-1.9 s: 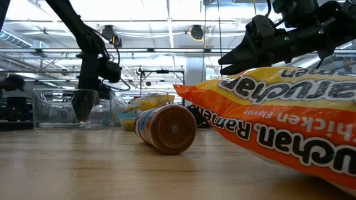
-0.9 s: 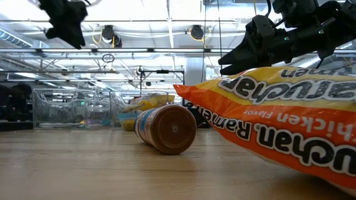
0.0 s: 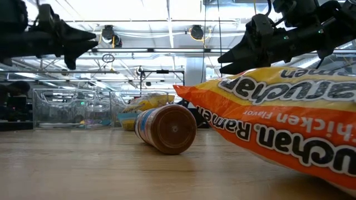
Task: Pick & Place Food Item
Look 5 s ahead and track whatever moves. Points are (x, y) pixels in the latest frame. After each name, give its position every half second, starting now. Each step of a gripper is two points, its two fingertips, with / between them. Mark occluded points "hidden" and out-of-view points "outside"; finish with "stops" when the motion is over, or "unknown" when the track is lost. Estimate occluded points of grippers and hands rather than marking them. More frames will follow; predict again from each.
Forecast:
orange and yellow ramen packet: (292, 121) (292, 121) (292, 121) (292, 121) (292, 121) (292, 121) (292, 121) (294, 121) (292, 124) (263, 113) (235, 87)
robot's left gripper: (99, 42)/(96, 35) (107, 46)/(105, 41) (108, 47)/(106, 42) (113, 46)/(111, 41) (124, 53)/(120, 47) (129, 50)/(125, 41) (136, 37)/(131, 23) (161, 35)/(159, 21) (163, 33)/(161, 18) (172, 38)/(171, 26) (187, 16)/(188, 6)
robot's right gripper: (218, 60)/(220, 69) (214, 47)/(216, 56) (215, 50)/(217, 58) (215, 49)/(216, 57) (211, 35)/(208, 43) outside/(218, 26) (279, 71)/(246, 96) (295, 68)/(255, 98) (266, 89)/(264, 90) (254, 65)/(254, 65) (239, 35)/(239, 35)

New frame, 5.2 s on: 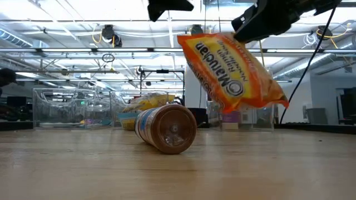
orange and yellow ramen packet: (230, 74) (212, 61) (204, 61) (207, 60) (191, 54) (175, 48) (150, 57) (147, 87) (152, 97) stops
robot's left gripper: (193, 10)/outside (209, 34)/(212, 26) (207, 35)/(209, 26) (202, 39)/(204, 31) (202, 36)/(203, 36) (175, 28)/(175, 28) (152, 41)/(152, 41) (152, 78)/(152, 78) (156, 90)/(156, 90) stops
robot's right gripper: (232, 38)/(232, 38) (220, 29)/(220, 29) (216, 29)/(216, 29) (214, 24)/(214, 24) (214, 24)/(214, 24) outside (229, 0)/(225, 6) (227, 25)/(225, 30) (227, 38)/(226, 42) stops

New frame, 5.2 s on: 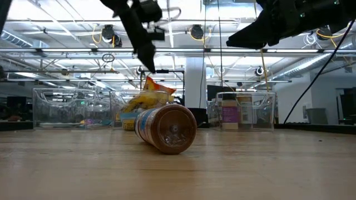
robot's left gripper: (153, 74)/(155, 76) (145, 19)/(148, 13) (151, 26)/(151, 20) (160, 29)/(161, 23) (171, 36)/(171, 29) (170, 33)/(168, 24) (149, 21)/(147, 10) (129, 6)/outside (123, 16)/outside (117, 20)/outside (109, 56)/(101, 55)
robot's right gripper: (228, 39)/(227, 43) (228, 39)/(226, 43) (228, 38)/(226, 43) (219, 33)/(219, 41) (197, 23)/(195, 36) (182, 14)/(180, 26) (177, 7)/(180, 33) outside/(164, 29) outside/(160, 37) (168, 35)/(166, 50) outside/(161, 16)

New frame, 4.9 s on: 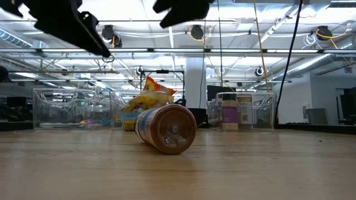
brown spice jar with black lid: (165, 128) (165, 128) (165, 128) (165, 128) (165, 128) (165, 128) (165, 128) (165, 128) (165, 128) (174, 128) (202, 128)
robot's left gripper: (111, 55)/(103, 52) (115, 39)/(108, 38) (121, 42)/(116, 43) (120, 45)/(113, 42) (111, 37)/(102, 29) (103, 26)/(91, 15) (104, 27)/(92, 17) (99, 50)/(89, 44) (103, 48)/(93, 42) stops
robot's right gripper: (158, 12)/(164, 27) outside (153, 3)/(158, 19) outside/(137, 31) outside/(99, 13) outside/(92, 10) (142, 48)/(163, 67) (144, 78)/(172, 95) (145, 106)/(177, 120) (151, 121)/(182, 131) (183, 135)/(205, 135)

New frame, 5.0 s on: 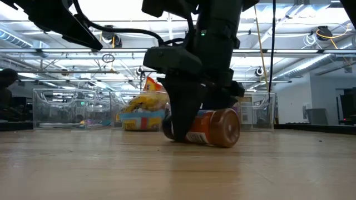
brown spice jar with black lid: (202, 128) (199, 128) (195, 128) (191, 128) (199, 127) (198, 119) (178, 79) (157, 38) (141, 7) (141, 9) (145, 0)
robot's left gripper: (103, 48)/(93, 41) (103, 48)/(94, 41) (103, 48)/(94, 41) (103, 48)/(94, 41) (103, 48)/(94, 41) (104, 46)/(95, 38) (110, 28)/(103, 18) outside outside outside outside
robot's right gripper: (183, 135)/(205, 135) (179, 132)/(199, 133) (174, 131)/(193, 132) (172, 130)/(190, 133) (208, 139)/(218, 135) (214, 138)/(218, 135) (173, 99)/(178, 102) (147, 25)/(153, 32) (141, 18)/(147, 25) (140, 17)/(146, 25) outside

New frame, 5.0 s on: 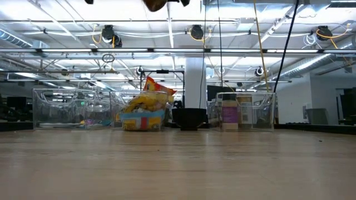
brown spice jar with black lid: (145, 0) hidden hidden hidden hidden hidden hidden (134, 0) (140, 15) (149, 16) (153, 15)
robot's left gripper: outside outside outside outside outside outside outside outside (147, 16)/(149, 13) (159, 16)/(162, 13) (161, 16)/(163, 13)
robot's right gripper: outside outside outside outside outside outside outside outside outside outside/(157, 1) outside/(157, 3)

